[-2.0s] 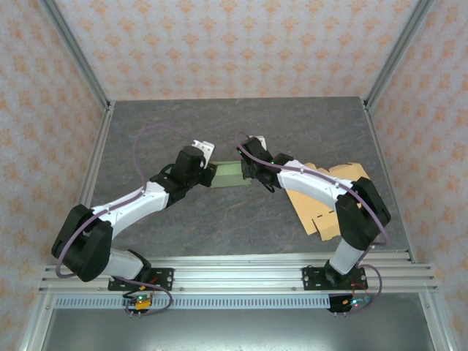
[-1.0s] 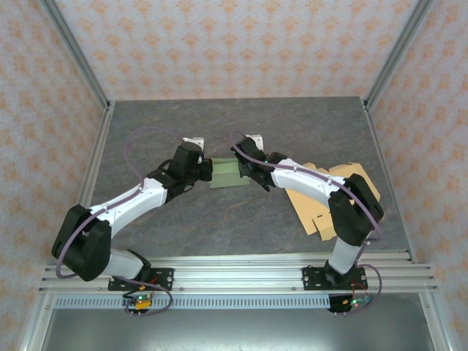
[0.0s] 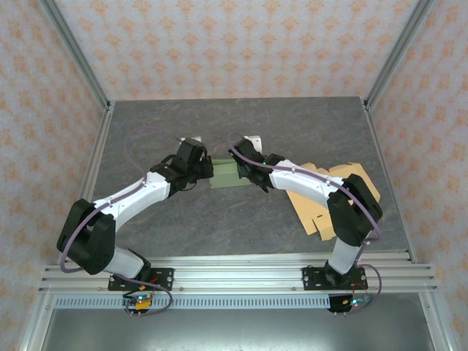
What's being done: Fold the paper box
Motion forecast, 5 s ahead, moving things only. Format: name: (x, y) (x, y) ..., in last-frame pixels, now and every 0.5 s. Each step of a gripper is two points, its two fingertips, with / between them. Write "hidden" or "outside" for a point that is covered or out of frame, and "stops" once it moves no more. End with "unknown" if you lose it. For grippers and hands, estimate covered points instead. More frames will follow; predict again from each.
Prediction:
robot's left gripper: (208, 165)/(209, 165) (208, 171)/(209, 171) (209, 170)/(210, 170) (210, 170)/(211, 170) (210, 170)/(212, 170) (199, 168)/(223, 169) (193, 167)/(212, 163) (193, 170)/(210, 164) (192, 169)/(209, 164) (190, 169)/(209, 164) (187, 168)/(209, 164)
robot's right gripper: (250, 164)/(252, 164) (249, 165)/(253, 165) (249, 175)/(260, 175) (247, 168)/(260, 182) (245, 162)/(247, 177) (245, 160)/(246, 170) (245, 159)/(246, 169) (253, 151)/(256, 164) (250, 156)/(256, 168) (250, 153)/(257, 165) (245, 159)/(252, 171)

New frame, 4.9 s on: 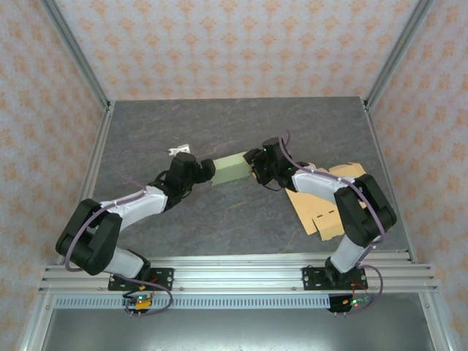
green paper box: (231, 168) (230, 167) (229, 166) (228, 168) (225, 169) (224, 170) (208, 168) (194, 167) (188, 166) (168, 166) (158, 169)
robot's left gripper: (189, 169)/(209, 164) (186, 169)/(208, 165) (187, 171)/(209, 168) (186, 171)/(209, 169) (177, 170)/(202, 168) (160, 172)/(186, 167) (132, 172)/(155, 156) (138, 172)/(160, 155) (156, 175)/(177, 161) (130, 166)/(151, 149) (133, 165)/(154, 148)
robot's right gripper: (246, 159)/(252, 171) (244, 158)/(251, 170) (245, 158)/(253, 170) (246, 156)/(263, 151) (242, 169)/(242, 149) (228, 176)/(224, 158) (217, 176)/(217, 165) (196, 185)/(204, 164) (208, 164)/(224, 162) (179, 167)/(191, 168) (173, 177)/(186, 177)

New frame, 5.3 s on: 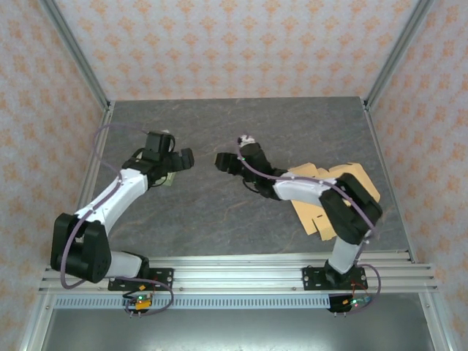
green paper box: (156, 168) (158, 169) (158, 169) (157, 169) (146, 167) (139, 166) (136, 165) stops
orange die-cut box blank: (329, 197) (329, 197) (329, 197) (329, 197) (329, 197) (329, 197) (329, 197) (324, 199) (315, 202) (303, 191) (287, 182)
robot's left gripper: (161, 162)/(186, 157) (151, 154)/(176, 156) (154, 152)/(179, 156) (154, 157)/(178, 162) (143, 157)/(167, 161) (132, 154)/(156, 155) (176, 148)/(200, 144) (233, 179)/(251, 176) (230, 179)/(249, 177) (217, 166)/(235, 163) (225, 158)/(240, 158)
robot's right gripper: (217, 157)/(231, 158) (231, 147)/(247, 147) (234, 146)/(250, 146) (231, 144)/(248, 143) (246, 143)/(267, 147) (307, 161)/(328, 177) (300, 156)/(324, 161) (293, 164)/(310, 169) (285, 172)/(288, 174) (270, 162)/(270, 163) (251, 147)/(251, 147)

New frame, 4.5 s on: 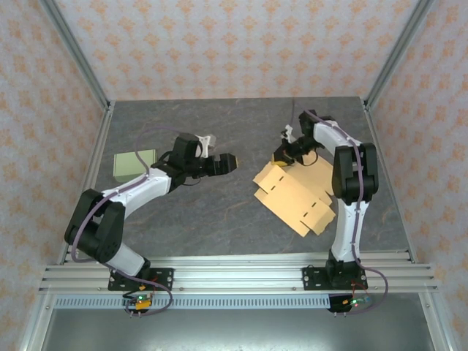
orange die-cut box blank: (303, 191) (287, 182) (273, 174) (211, 129) (187, 127) (207, 165) (210, 163) (217, 160) (225, 156) (225, 152) (227, 152)
robot's left gripper: (219, 167)/(237, 164) (223, 158)/(238, 158) (245, 163)/(246, 163) (224, 140)/(225, 140) (208, 137)/(208, 137) (248, 176)/(263, 179) (176, 185)/(198, 178) (179, 196)/(197, 186) (186, 186)/(205, 177) (187, 184)/(207, 171) (199, 170)/(203, 166)
robot's right gripper: (272, 164)/(273, 164) (251, 148)/(252, 148) (247, 148)/(249, 148) (274, 114)/(285, 116) (289, 123)/(300, 129) (291, 132)/(303, 139) (245, 165)/(256, 166) (233, 180)/(238, 181) (238, 192)/(238, 193) (240, 174)/(240, 174) (235, 175)/(235, 175)

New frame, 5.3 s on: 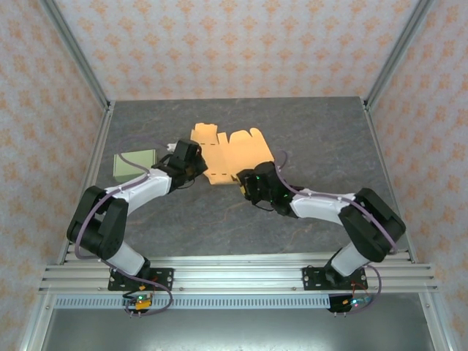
orange die-cut box blank: (232, 154) (258, 161) (261, 197) (256, 195) (250, 191) (246, 187) (250, 184) (254, 185) (258, 188) stops
robot's left gripper: (200, 164)/(200, 164) (226, 151)/(226, 151) (234, 171)/(234, 171) (232, 169)/(232, 169) (216, 162)/(228, 167) (203, 172)/(218, 172) (216, 168)/(216, 168) (224, 170)/(224, 170) stops
robot's right gripper: (238, 176)/(241, 185) (273, 156)/(289, 163) (271, 151)/(286, 146) (275, 168)/(283, 165) (275, 171)/(275, 171) (274, 163)/(274, 163) (274, 162)/(283, 160) (268, 154)/(276, 143) (255, 168)/(255, 161) (260, 163)/(263, 146) (258, 157)/(259, 147)

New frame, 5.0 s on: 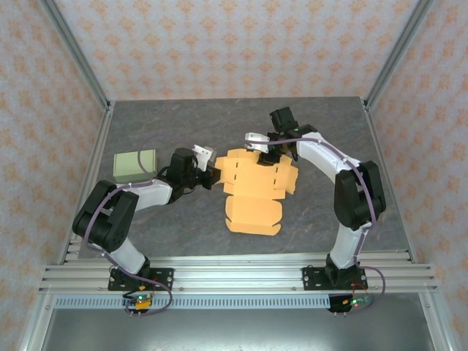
orange die-cut box blank: (256, 190) (254, 197) (252, 201) (253, 198) (254, 199) (254, 200) (246, 200) (243, 200) (240, 199) (238, 198) (238, 195)
robot's left gripper: (221, 172)/(221, 172) (217, 168)/(221, 170) (199, 162)/(213, 163) (201, 170)/(214, 169) (219, 173)/(226, 174) (220, 179)/(231, 182) (214, 189)/(226, 193) (214, 186)/(221, 188) (219, 183)/(222, 184) (218, 179)/(220, 180) (219, 177)/(220, 178)
robot's right gripper: (258, 159)/(259, 148) (261, 163)/(261, 161) (253, 168)/(253, 167) (255, 165)/(255, 164) (255, 167)/(255, 166) (254, 168)/(254, 168) (247, 170)/(247, 169) (245, 172)/(245, 171) (245, 173)/(246, 172) (242, 175)/(243, 174) (237, 187)/(238, 175)

